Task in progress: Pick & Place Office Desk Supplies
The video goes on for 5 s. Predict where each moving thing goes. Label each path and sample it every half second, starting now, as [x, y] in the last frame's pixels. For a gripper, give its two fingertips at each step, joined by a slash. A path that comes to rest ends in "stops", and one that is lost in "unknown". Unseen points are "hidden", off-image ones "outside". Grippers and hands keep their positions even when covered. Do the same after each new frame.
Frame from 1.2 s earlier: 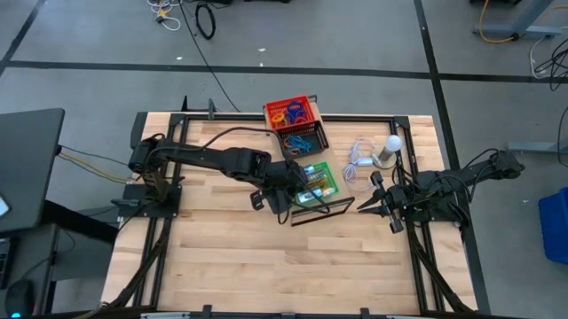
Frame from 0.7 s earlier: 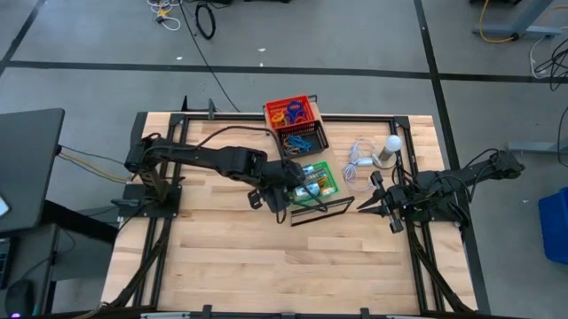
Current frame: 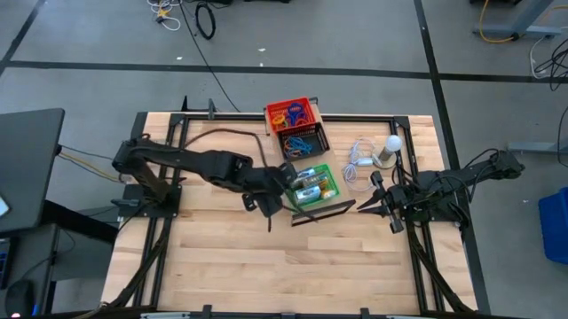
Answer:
robot's left gripper: [291, 188]/[283, 193] [269, 165]/[265, 177] [242, 169]/[241, 181] [234, 203]/[229, 214] [226, 221]/[218, 232] [235, 216]/[228, 227] [217, 207]/[211, 217] [221, 199]/[215, 209] [222, 194]/[216, 204] [222, 195]/[216, 205] [225, 190]/[221, 199]
robot's right gripper: [358, 212]/[357, 209] [366, 210]/[365, 207] [381, 206]/[380, 203] [380, 211]/[378, 208] [388, 213]/[386, 211] [386, 208]/[385, 205] [379, 205]/[378, 202] [369, 196]/[368, 193] [363, 185]/[363, 183] [362, 205]/[361, 203] [355, 188]/[355, 188]

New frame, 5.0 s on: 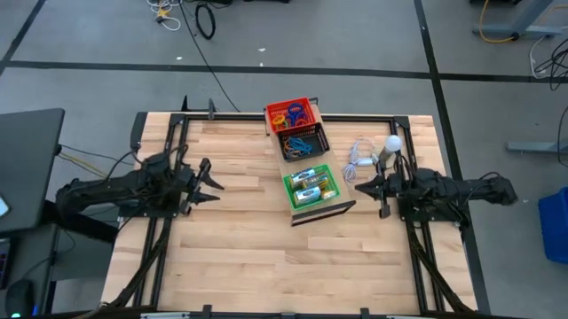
robot's left gripper: [225, 190]/[221, 199] [224, 190]/[220, 199] [222, 189]/[218, 199] [225, 177]/[223, 187] stops

